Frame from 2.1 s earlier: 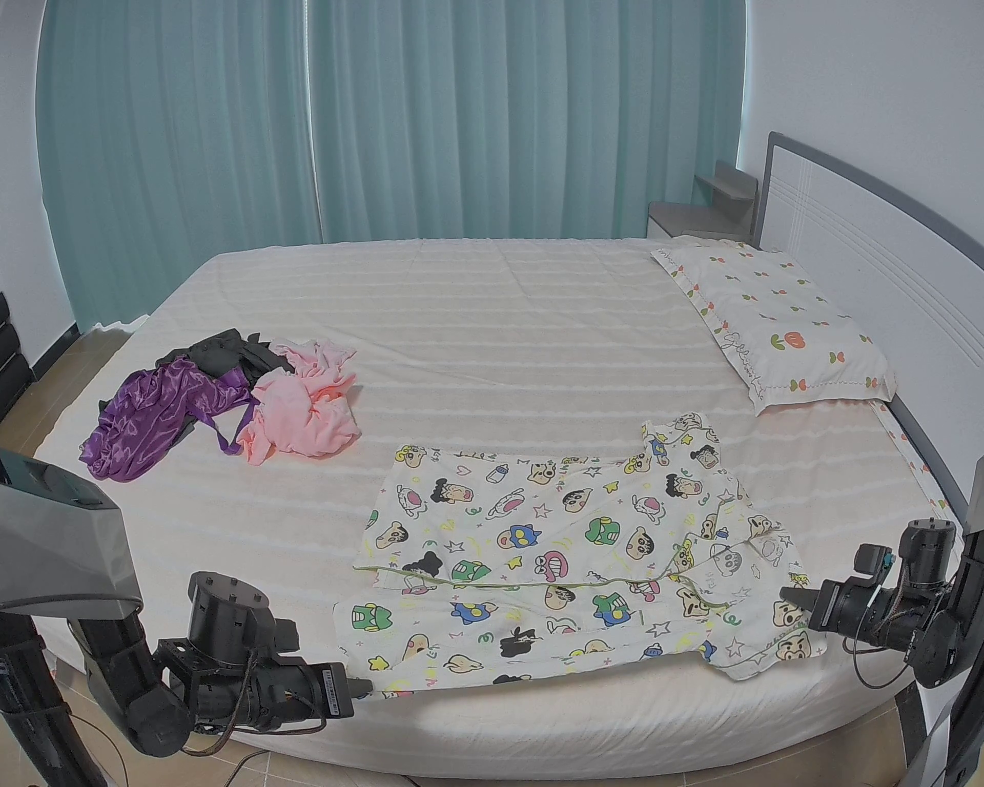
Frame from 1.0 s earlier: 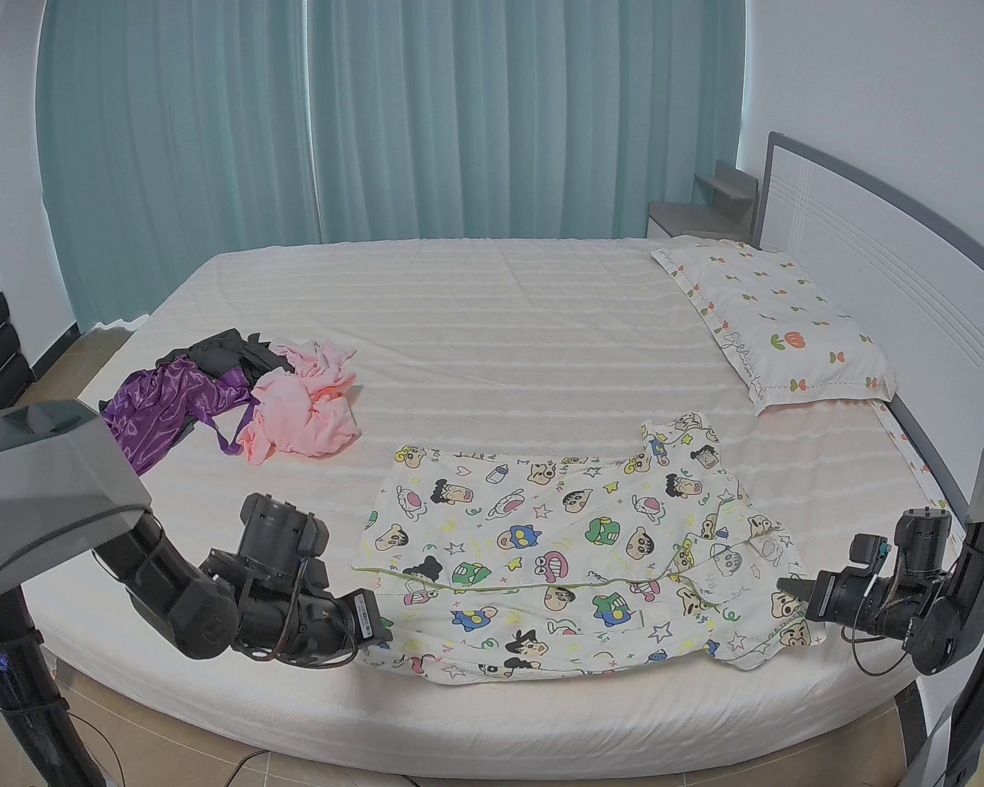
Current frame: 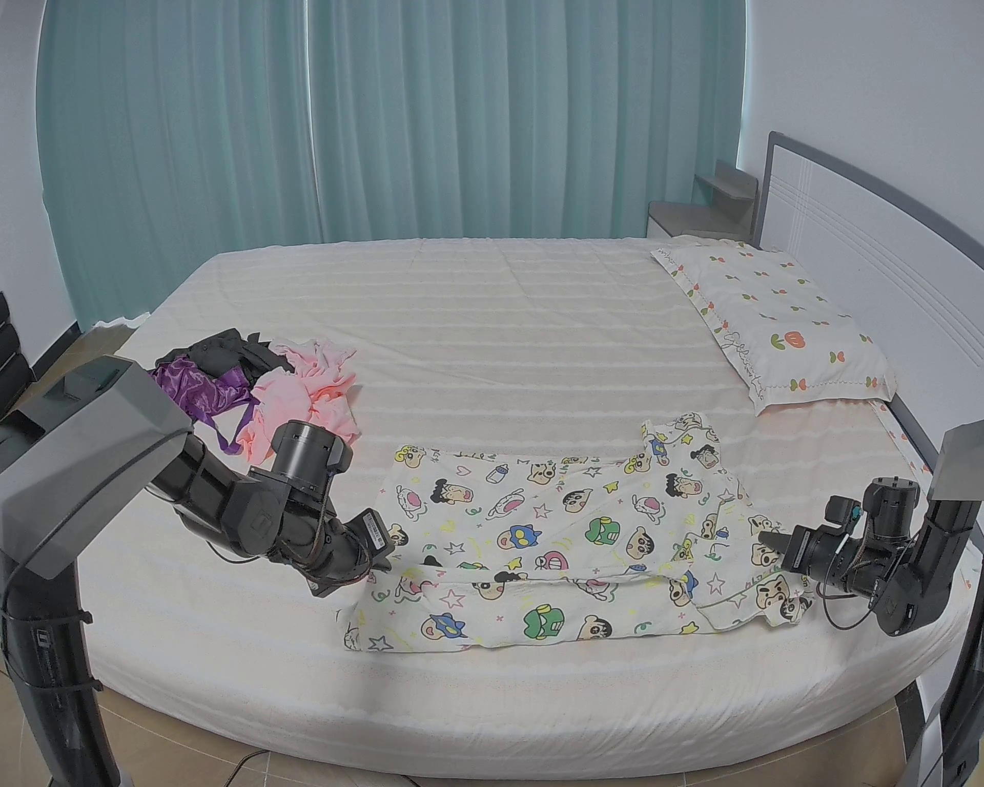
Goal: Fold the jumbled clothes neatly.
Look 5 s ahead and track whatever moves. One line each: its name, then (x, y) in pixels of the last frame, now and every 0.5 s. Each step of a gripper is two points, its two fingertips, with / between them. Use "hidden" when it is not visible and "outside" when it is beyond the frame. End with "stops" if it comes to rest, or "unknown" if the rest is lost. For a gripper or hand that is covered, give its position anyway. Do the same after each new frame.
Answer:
white cartoon-print shirt: (580, 547) (580, 545) (580, 544) (580, 544) (580, 551) (580, 567) (566, 577) (557, 592) (557, 602) stops
robot's left gripper: (384, 565)/(386, 564) (390, 548)/(393, 546) (378, 558)/(424, 528) (350, 552)/(405, 509) (344, 563)/(390, 499) (350, 576)/(397, 510) (353, 569)/(400, 503) (343, 553)/(384, 485) (310, 511)/(363, 480) (343, 501)/(394, 475) (370, 500)/(421, 476)
robot's right gripper: (761, 534)/(763, 534) (755, 535)/(757, 535) (739, 543)/(764, 550) (764, 517)/(803, 531) (794, 489)/(827, 515) (791, 494)/(824, 520) (789, 496)/(822, 522) (781, 502)/(815, 527) (758, 513)/(794, 535) (751, 523)/(792, 545) (740, 528)/(783, 548)

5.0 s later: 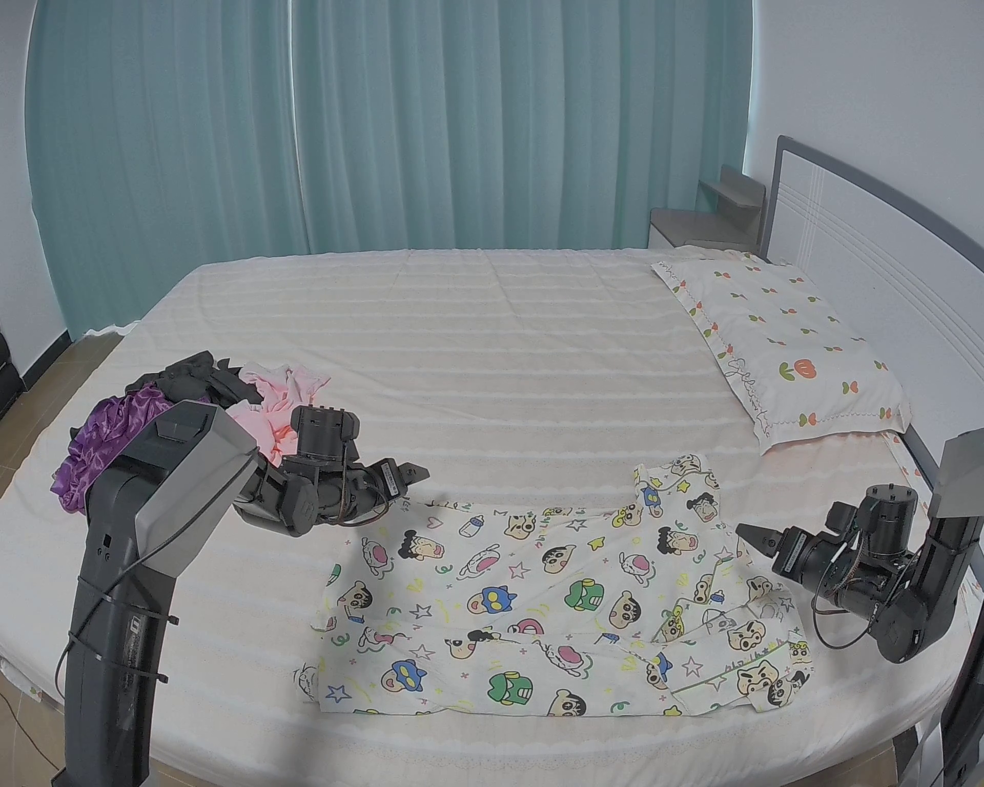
robot's left gripper: (370, 500)/(421, 476) (365, 507)/(415, 484) (384, 498)/(386, 497) (363, 474)/(365, 473) (361, 478)/(364, 476) (364, 477)/(366, 476) (363, 483)/(365, 482) (352, 468)/(354, 467) (351, 464)/(354, 463) (344, 483)/(347, 482) (333, 520)/(336, 519)
robot's right gripper: (740, 528)/(783, 548) (739, 525)/(782, 545) (724, 506)/(768, 528) (703, 470)/(747, 493) (683, 469)/(728, 491) (665, 483)/(699, 497) (681, 478)/(683, 479) (689, 464)/(691, 465) (699, 458)/(701, 459) (711, 475)/(713, 475) (727, 505)/(730, 505)

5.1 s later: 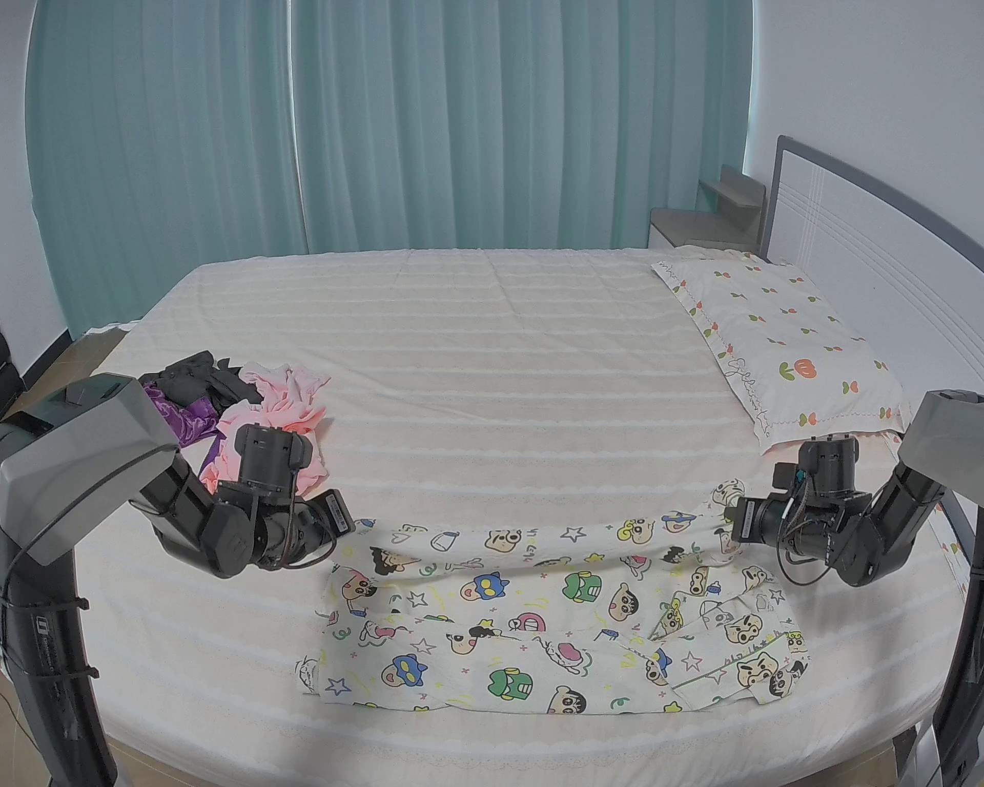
white cartoon-print shirt: (558, 610) (559, 619) (559, 627) stops
robot's left gripper: (333, 531)/(336, 529) (335, 577)/(338, 576) (323, 595)/(353, 586) (294, 588)/(342, 544) (301, 569)/(326, 503) (302, 565)/(322, 500) (305, 579)/(325, 516) stops
robot's right gripper: (730, 513)/(732, 514) (740, 572)/(742, 572) (725, 605)/(761, 597) (752, 589)/(804, 580) (728, 532)/(783, 523) (643, 547)/(705, 531) (637, 573)/(698, 553) (637, 582)/(696, 562) (670, 575)/(673, 574) (661, 576)/(665, 575) (625, 580)/(691, 561)

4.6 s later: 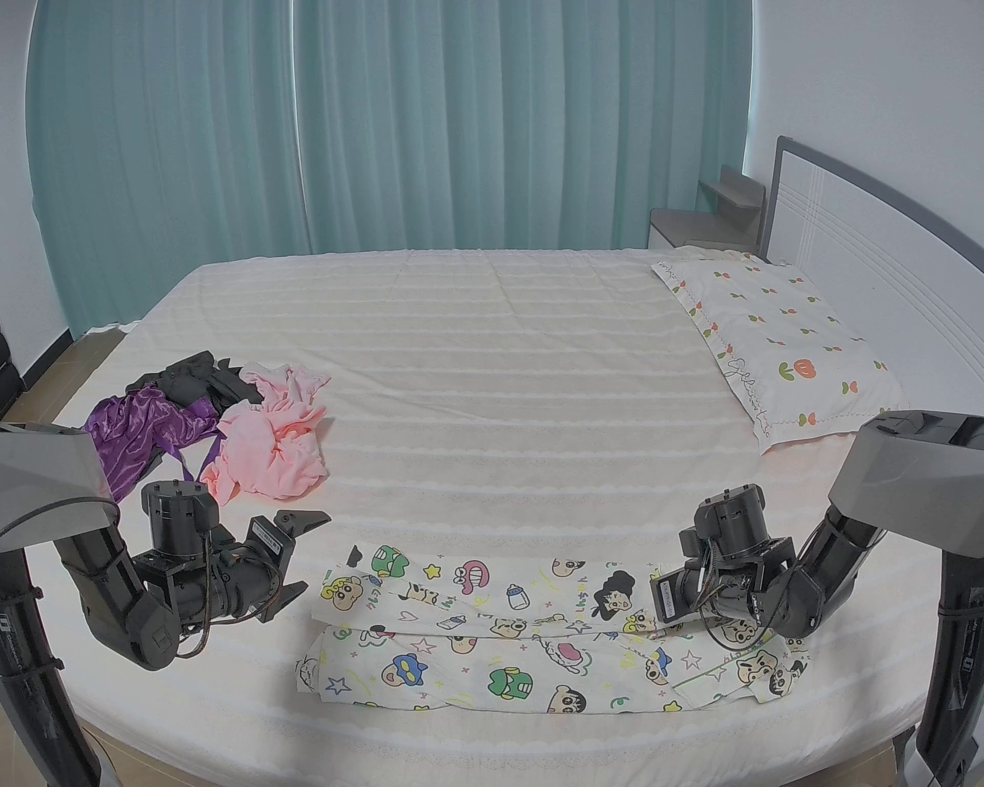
white cartoon-print shirt: (560, 632) (560, 632) (560, 632) (560, 632) (560, 632) (560, 632) (560, 632) (560, 632) (562, 627) (566, 619) (570, 610)
robot's left gripper: (305, 583)/(326, 519) (306, 583)/(327, 520) (306, 584)/(328, 521) (307, 585)/(329, 522) (307, 585)/(329, 522) (307, 584)/(329, 522) (307, 585)/(329, 522) (307, 585)/(328, 522) (312, 598)/(341, 541) (320, 610)/(350, 553) (319, 599)/(347, 543)
robot's right gripper: (654, 584)/(670, 578) (626, 572)/(693, 559) (649, 564)/(708, 583) (660, 548)/(712, 579) (634, 552)/(690, 580) (611, 598)/(670, 619) (650, 544)/(704, 573) (688, 539)/(735, 572) (716, 516)/(762, 554) (755, 523)/(793, 564) (755, 540)/(792, 579)

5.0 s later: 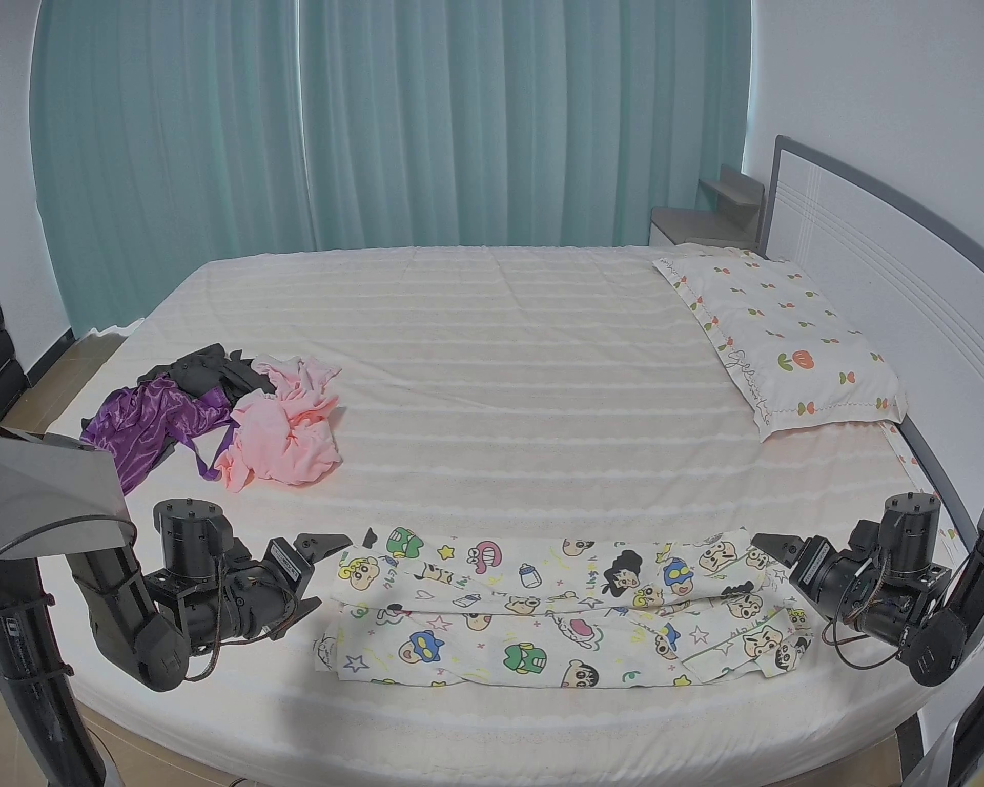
white cartoon-print shirt: (570, 610) (592, 615) (601, 616) (601, 616) (601, 616) (597, 613) (589, 605) (586, 600) (594, 607) (599, 614) (600, 616)
robot's left gripper: (319, 599)/(347, 543) (329, 573)/(374, 535) (381, 566)/(432, 540) (394, 580)/(446, 557) (410, 566)/(412, 565) (407, 512)/(409, 512) (413, 480)/(415, 480) (418, 464)/(420, 463) (409, 498)/(411, 497) (388, 584)/(390, 584) (356, 626)/(403, 631)
robot's right gripper: (755, 540)/(792, 579) (753, 551)/(790, 589) (748, 562)/(787, 598) (747, 548)/(783, 583) (741, 562)/(778, 596) stops

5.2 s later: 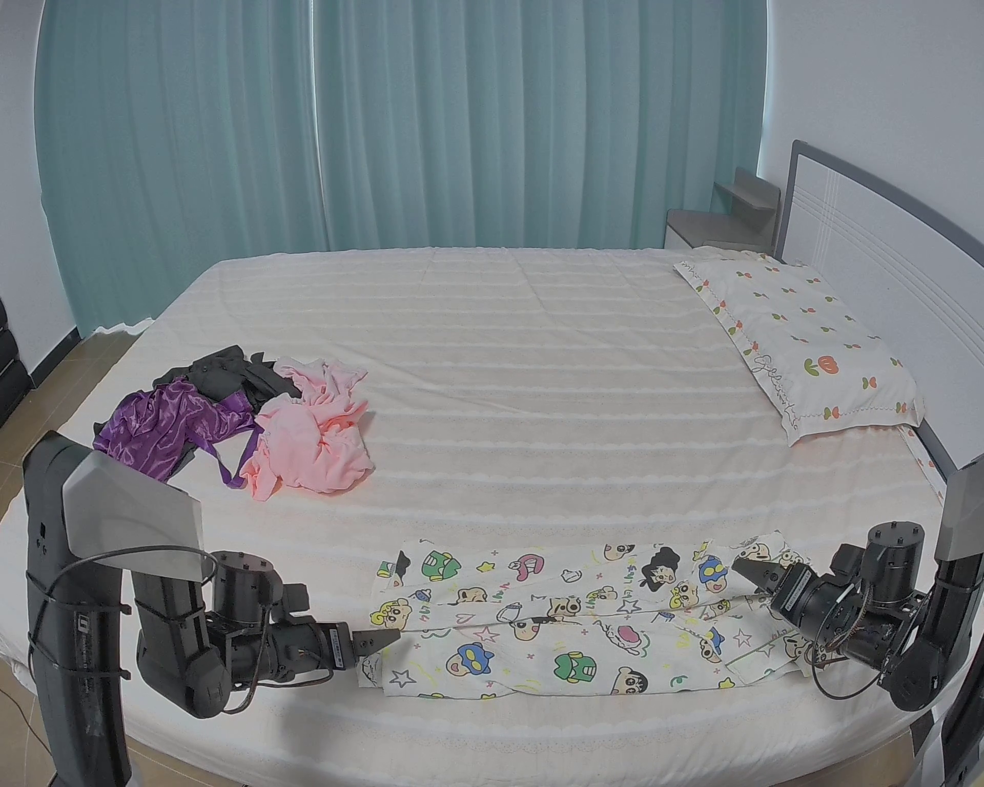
white cartoon-print shirt: (600, 616) (600, 616) (589, 614) (576, 611) (563, 609) (484, 600) (428, 593) (463, 592) (506, 590) (520, 584) (537, 603)
robot's left gripper: (340, 632)/(395, 629) (361, 606)/(418, 591) (390, 606)/(447, 601) (418, 605)/(422, 604) (368, 566)/(371, 565) (263, 542)/(266, 541) (225, 517)/(228, 515) (397, 481)/(401, 480) (510, 477)/(514, 475) (541, 457)/(553, 452) (518, 458)/(600, 417)

